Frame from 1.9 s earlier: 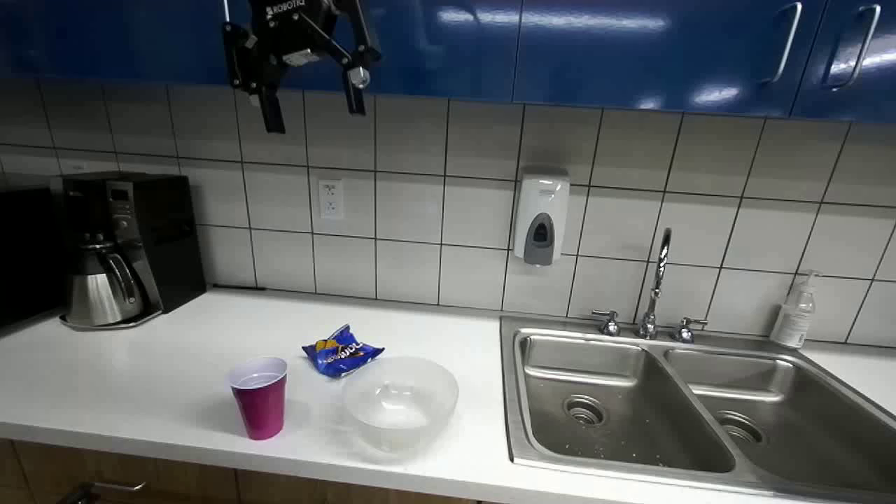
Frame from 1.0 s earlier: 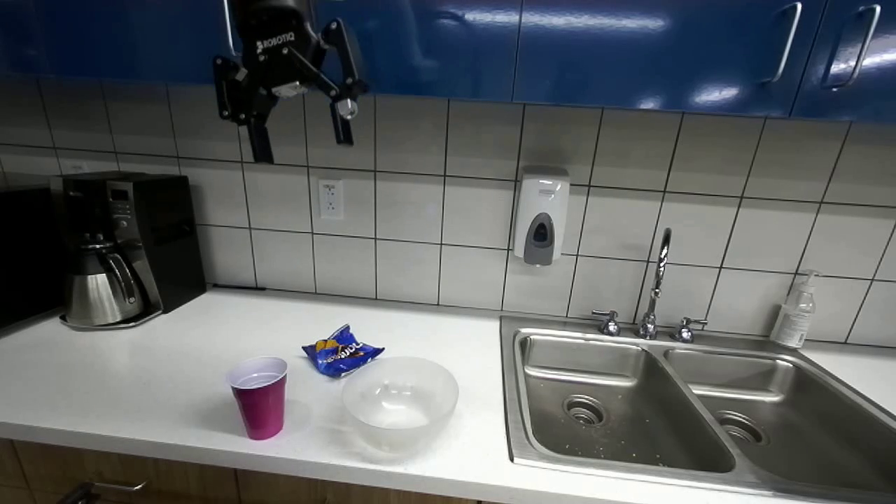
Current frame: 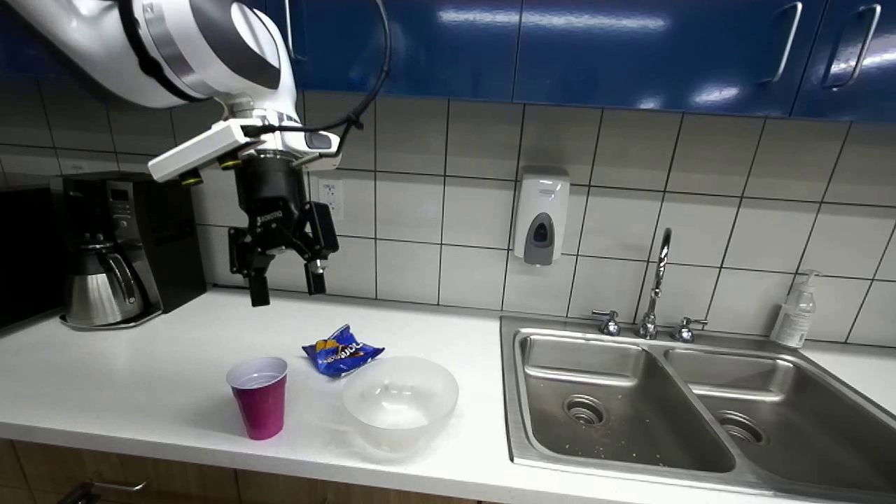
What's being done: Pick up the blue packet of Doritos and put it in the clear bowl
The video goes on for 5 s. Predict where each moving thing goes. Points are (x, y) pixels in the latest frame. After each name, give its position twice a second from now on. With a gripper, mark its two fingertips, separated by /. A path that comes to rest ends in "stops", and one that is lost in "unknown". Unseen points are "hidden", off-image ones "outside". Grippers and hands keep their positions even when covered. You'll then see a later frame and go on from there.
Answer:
gripper: (316, 295)/(262, 306) (324, 318)/(283, 322) (334, 321)/(303, 320) (338, 338)/(315, 334) (351, 345)/(333, 340) (365, 345)/(350, 337) (353, 342)/(341, 331) (344, 354)/(333, 342) stops

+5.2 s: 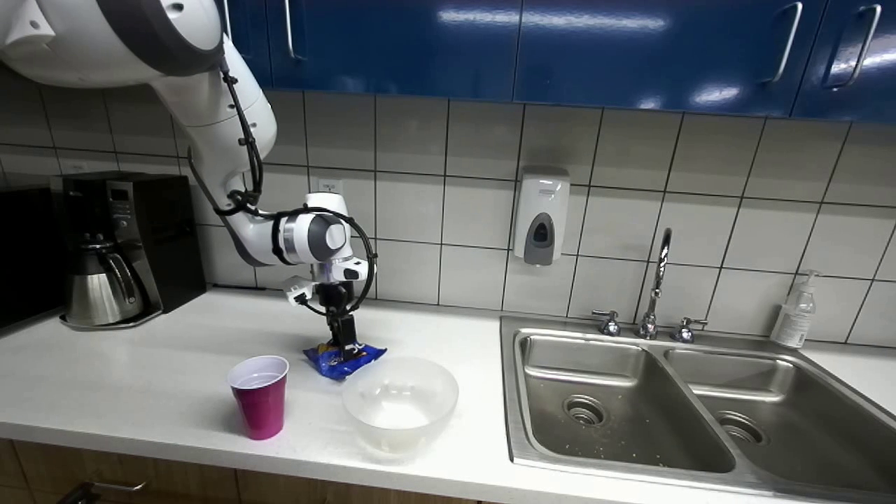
blue Doritos packet: (343, 357) (346, 358) (349, 353) (363, 318) (384, 307) (398, 314) (406, 325) (402, 347) (395, 373) (388, 399) (388, 402)
gripper: (349, 359)/(339, 346) (348, 356)/(344, 351) (351, 350)/(350, 350) (365, 314)/(365, 314) (387, 296)/(387, 296) (403, 317)/(403, 317) (407, 321)/(407, 321) (402, 343)/(402, 343) (398, 374)/(397, 374) (389, 396)/(389, 396) (395, 392)/(393, 387)

